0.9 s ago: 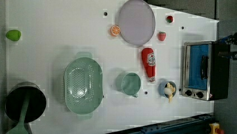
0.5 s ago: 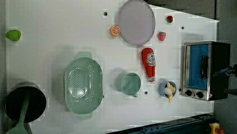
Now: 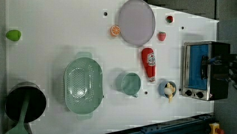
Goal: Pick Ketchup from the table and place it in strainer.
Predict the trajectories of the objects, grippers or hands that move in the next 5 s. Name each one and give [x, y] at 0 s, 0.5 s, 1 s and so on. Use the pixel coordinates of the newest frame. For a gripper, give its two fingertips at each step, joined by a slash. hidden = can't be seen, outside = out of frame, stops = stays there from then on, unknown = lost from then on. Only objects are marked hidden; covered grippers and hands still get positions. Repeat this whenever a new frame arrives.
red plush ketchup bottle: [149, 63] [149, 63] [149, 63] [149, 63] [150, 62] [165, 62] [181, 59] [159, 61] [116, 76] [90, 87] [85, 86]
black robot gripper: [203, 63]/[214, 77] [173, 66]/[185, 69] [157, 65]/[165, 67] [147, 65]/[155, 66] [144, 68]/[152, 69] [159, 69]/[167, 70] [174, 66]/[182, 67] [151, 70]/[158, 71] [106, 85]/[114, 86] [82, 94]/[90, 95] [85, 85]/[95, 87]

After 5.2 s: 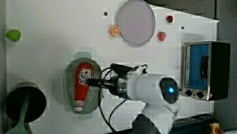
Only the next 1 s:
black robot gripper: [86, 82]/[96, 84] [134, 69]/[144, 79] [183, 57]/[191, 74]

